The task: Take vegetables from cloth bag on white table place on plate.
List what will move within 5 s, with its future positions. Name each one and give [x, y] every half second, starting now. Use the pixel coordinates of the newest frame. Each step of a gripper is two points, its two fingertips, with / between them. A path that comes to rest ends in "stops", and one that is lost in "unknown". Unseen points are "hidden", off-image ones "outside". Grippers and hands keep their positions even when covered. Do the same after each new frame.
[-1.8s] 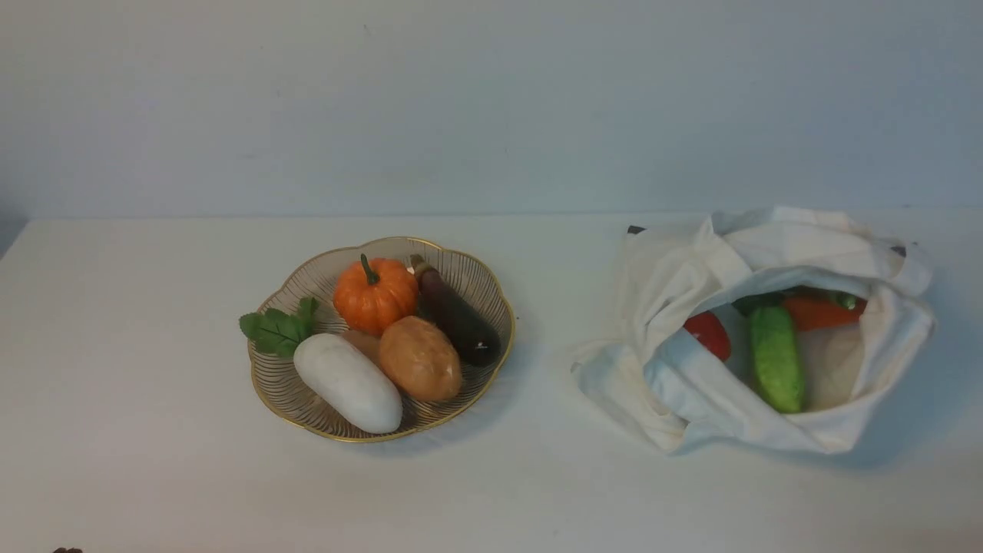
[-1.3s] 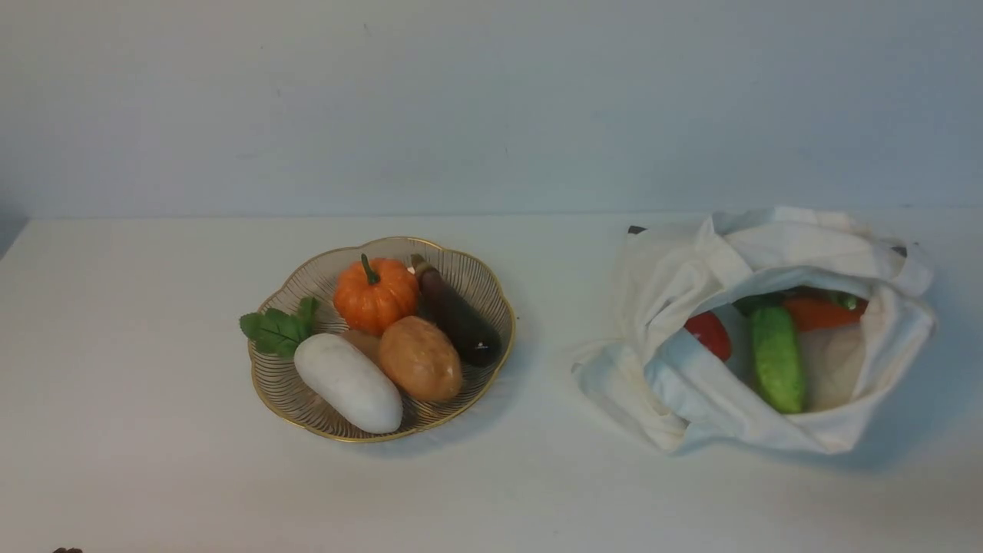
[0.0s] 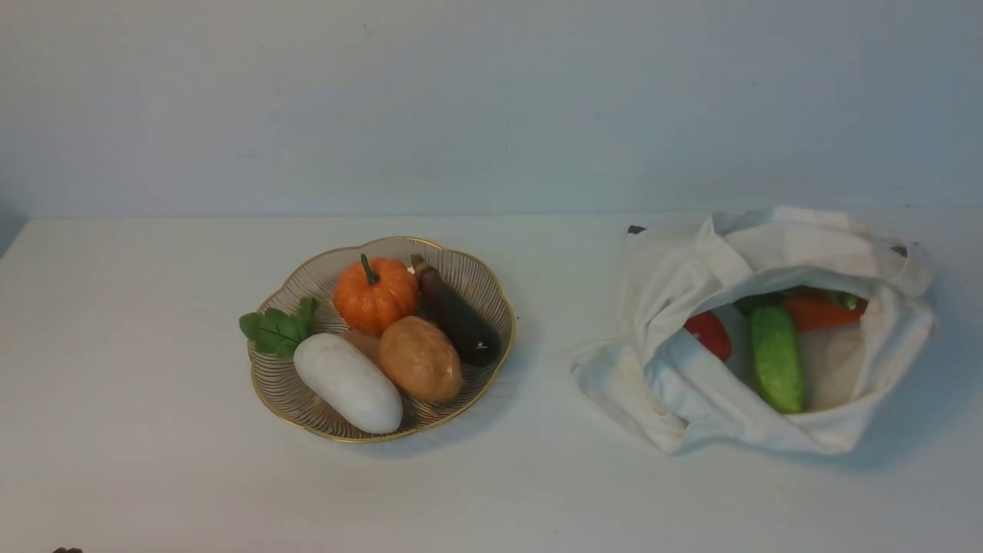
light green gourd: [777, 356] [777, 356] [777, 356] [782, 354] [794, 348] [806, 343] [707, 350] [425, 283] [445, 250] [457, 274] [468, 275]
robot's right gripper: outside [853, 307]/[856, 306] [771, 355]/[820, 347] [757, 363]/[823, 354] [761, 382]/[805, 374] [786, 361]/[837, 355] [697, 373]/[742, 369] [425, 312]/[465, 291] [433, 276]/[470, 261] [434, 285]/[483, 268] [483, 174]/[508, 163]

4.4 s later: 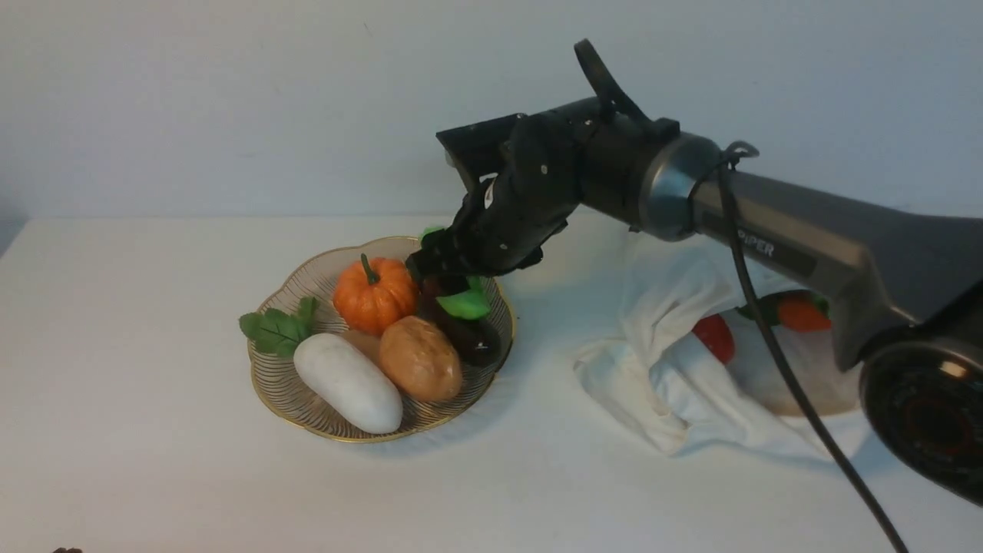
robot's right gripper: [437, 284]/[480, 269] [451, 259]/[500, 238] outside outside outside outside outside outside outside stops

